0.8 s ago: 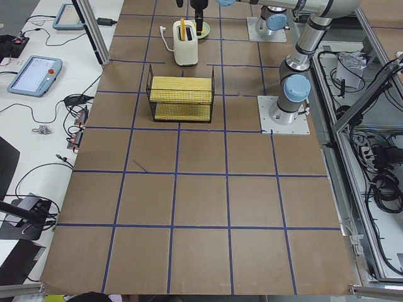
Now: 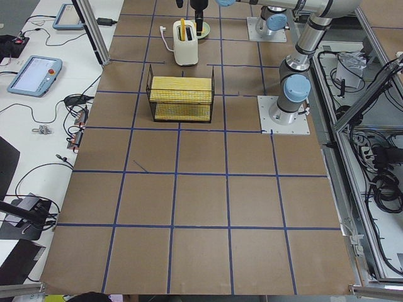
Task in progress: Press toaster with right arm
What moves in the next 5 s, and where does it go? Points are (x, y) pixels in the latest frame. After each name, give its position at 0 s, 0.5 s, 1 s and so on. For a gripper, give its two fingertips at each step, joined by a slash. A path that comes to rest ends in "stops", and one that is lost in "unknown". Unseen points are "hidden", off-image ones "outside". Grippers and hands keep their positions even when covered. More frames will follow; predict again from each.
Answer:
left gripper: (179, 8)/(181, 8) (179, 8)/(181, 8) (179, 8)/(181, 8) (179, 8)/(181, 8) (179, 8)/(181, 8) (179, 10)/(180, 10) (179, 12)/(180, 12) (179, 15)/(180, 15) (179, 18)/(180, 18) (179, 22)/(180, 22) (179, 27)/(181, 27)

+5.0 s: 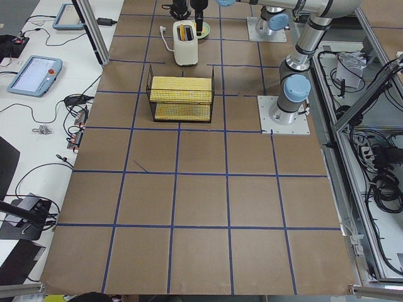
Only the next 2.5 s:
left gripper: (179, 27)/(181, 27) (179, 28)/(180, 28) (179, 30)/(180, 30) (179, 30)/(180, 30) (179, 25)/(180, 25) (179, 13)/(181, 13)

